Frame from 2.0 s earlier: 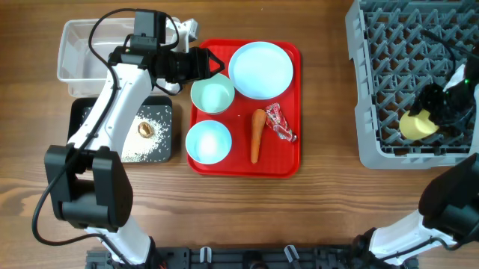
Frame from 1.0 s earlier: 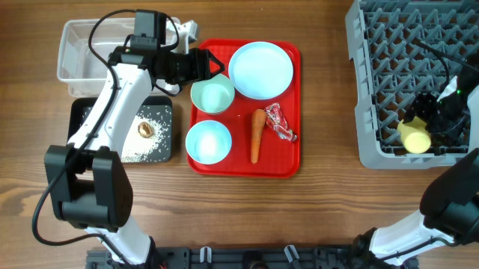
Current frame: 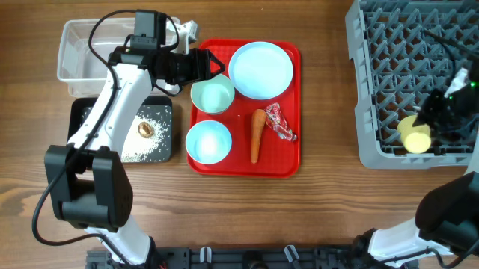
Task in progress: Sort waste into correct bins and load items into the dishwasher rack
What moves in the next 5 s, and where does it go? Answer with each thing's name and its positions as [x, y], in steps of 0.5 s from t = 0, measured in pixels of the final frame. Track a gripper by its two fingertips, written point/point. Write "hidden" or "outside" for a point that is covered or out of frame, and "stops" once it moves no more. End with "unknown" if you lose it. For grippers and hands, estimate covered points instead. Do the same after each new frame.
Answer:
orange carrot: [257, 135] [257, 135] [257, 135] [257, 135] [257, 135] [257, 135] [257, 135] [251, 134] [244, 130] [214, 132] [191, 130]
red candy wrapper: [279, 123] [279, 123] [279, 123] [279, 123] [279, 123] [279, 123] [279, 123] [279, 125] [278, 125] [275, 129] [273, 132]
robot's left gripper: [207, 72]/[224, 68] [207, 74]/[224, 70] [206, 74]/[224, 70] [203, 75]/[222, 71] [215, 87]/[236, 88] [252, 110]/[277, 122] [243, 127]/[269, 133] [249, 133]/[257, 135] [243, 135]/[252, 138] [205, 120]/[216, 120] [157, 140]/[166, 136]
robot's right gripper: [413, 125]/[430, 134] [404, 130]/[422, 140] [406, 82]/[432, 95] [303, 65]/[329, 63] [292, 67]/[317, 67] [335, 63]/[360, 69] [333, 64]/[359, 70] [334, 66]/[361, 72] [336, 67]/[363, 72] stops

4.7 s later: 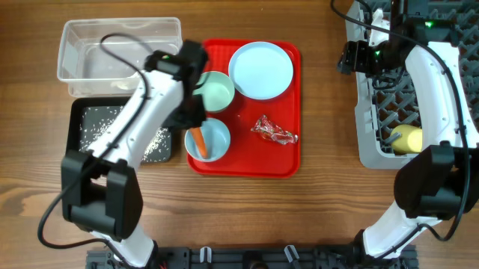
orange carrot: [195, 134] [189, 127] [187, 124] [186, 130] [186, 131] [185, 131] [186, 134] [186, 134] [187, 123] [167, 118] [139, 129]
light blue bowl: [207, 140] [204, 130] [205, 132] [204, 137] [204, 137] [204, 138] [203, 143] [202, 146] [208, 154] stops
robot's left gripper: [179, 129]/[191, 127] [159, 136]/[169, 133] [179, 131]/[190, 128] [189, 129]/[204, 125] [182, 134]/[197, 130] [178, 131]/[195, 125] [182, 133]/[193, 129] [186, 133]/[190, 131] [189, 110]/[194, 108] [161, 113]/[167, 111] [130, 129]/[134, 126]

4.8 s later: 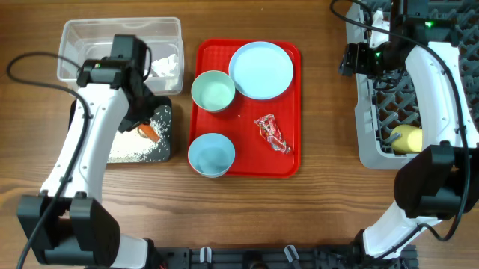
orange carrot: [140, 125] [138, 136] stops
red candy wrapper: [272, 134] [271, 134] [271, 136] [271, 136] [271, 135] [270, 137] [270, 137] [270, 139] [269, 139] hidden [141, 21]
robot's left gripper: [136, 120]/[141, 117] [132, 137]/[137, 131] [135, 137]/[139, 131] [132, 141]/[142, 128] [130, 122]/[149, 107] [213, 92]/[246, 92] [258, 121]/[285, 139] [257, 133]/[276, 148] [267, 141]/[267, 141] [252, 82]/[252, 82] [149, 36]/[152, 36]

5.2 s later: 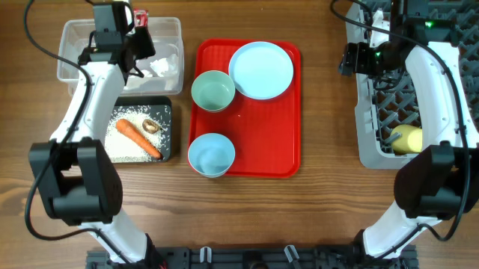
red candy wrapper: [141, 21] [145, 64] [141, 56] stops
light blue plate: [260, 70] [260, 70] [260, 70] [260, 70] [260, 70] [260, 70] [259, 72] [267, 69] [345, 47] [424, 25] [456, 18]
robot's left gripper: [135, 41]/[147, 38] [128, 44]/[162, 37] [191, 65]/[225, 69] [196, 76]/[231, 71] [194, 77]/[229, 71] [192, 78]/[227, 71] [192, 78]/[227, 71] [192, 78]/[227, 71] [192, 78]/[227, 71] [193, 76]/[228, 69] [194, 73]/[229, 65]
robot's right gripper: [339, 69]/[369, 74] [339, 69]/[369, 74] [336, 65]/[366, 71] [292, 45]/[315, 45] [279, 65]/[298, 67] [283, 69]/[297, 71] [288, 73]/[289, 73] [300, 68]/[300, 68] [386, 19]/[387, 19] outside outside

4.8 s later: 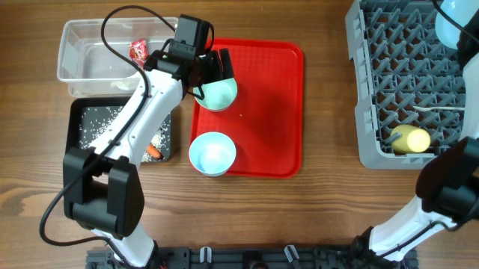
light blue plate: [457, 18] [454, 19] [446, 28] [443, 35] stops
mint green bowl: [216, 90] [216, 90] [216, 90] [216, 90] [216, 90] [216, 90] [216, 90] [220, 85] [274, 50] [352, 2] [432, 19]
robot's left gripper: [194, 73]/[229, 65] [194, 73]/[229, 64] [194, 73]/[229, 64] [194, 73]/[229, 64] [186, 62]/[222, 53] [134, 61]/[172, 44] [123, 75]/[161, 56] [123, 81]/[162, 63] stops
robot's right gripper: outside outside outside [465, 17]/outside outside [255, 46]/[275, 52] [229, 82]/[242, 85] [235, 87]/[236, 87] [286, 53]/[287, 53] outside outside

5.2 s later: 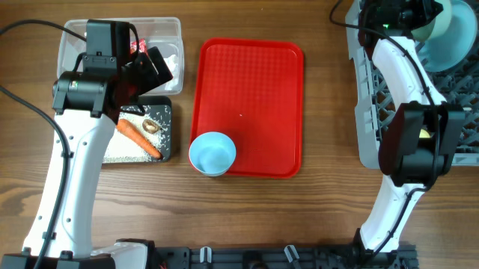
light blue bowl: [213, 154] [213, 154] [213, 154] [213, 154] [213, 154] [213, 154] [213, 154] [212, 152] [216, 147] [245, 114] hidden
mint green bowl: [432, 19] [425, 21] [412, 24] [397, 34] [382, 50] hidden [380, 52] [380, 52] [380, 52] [380, 52] hidden
robot's right gripper: [442, 6]/[443, 6] [432, 8]/[433, 8] [410, 15]/[410, 14] [392, 27]/[405, 14] [360, 25]/[380, 8] [321, 16]/[356, 5] [242, 110]/[267, 112] [231, 144]/[240, 145] [233, 151]/[233, 151] [270, 116]/[270, 116] [417, 63]/[418, 63]

